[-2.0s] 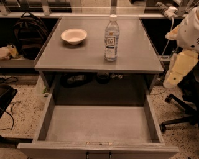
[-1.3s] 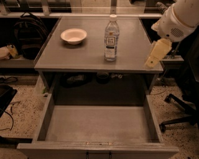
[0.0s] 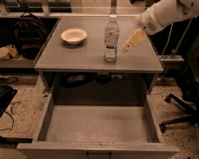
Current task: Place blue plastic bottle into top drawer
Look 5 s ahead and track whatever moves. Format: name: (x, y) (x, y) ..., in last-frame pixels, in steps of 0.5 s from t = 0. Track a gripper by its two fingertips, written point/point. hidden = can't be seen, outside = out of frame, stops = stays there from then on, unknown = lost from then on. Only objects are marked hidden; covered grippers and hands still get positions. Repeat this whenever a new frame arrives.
clear plastic bottle with white cap: (112, 40) (112, 40) (112, 40) (112, 40) (112, 40) (111, 39) (114, 39) (117, 39) (121, 39) (117, 59) (113, 83)
robot gripper: (123, 51)/(136, 19) (117, 50)/(131, 19) (112, 50)/(125, 20) (107, 50)/(119, 22) (105, 48)/(114, 27) (105, 45)/(111, 32) (108, 46)/(114, 32) (111, 47)/(118, 33) (115, 49)/(122, 34) (111, 68)/(119, 53) (107, 91)/(114, 75)

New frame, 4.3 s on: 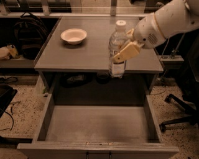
clear plastic bottle with white cap: (118, 51) (114, 75) (111, 95) (110, 107) (111, 108) stops
robot gripper: (113, 60)/(120, 45) (108, 83)/(116, 68) (106, 103)/(113, 88) (106, 115)/(112, 100) (107, 116)/(113, 102) (110, 117)/(115, 102) (110, 115)/(115, 101) (109, 115)/(114, 102) (109, 115)/(113, 102) (109, 115)/(113, 102) (110, 120)/(114, 95)

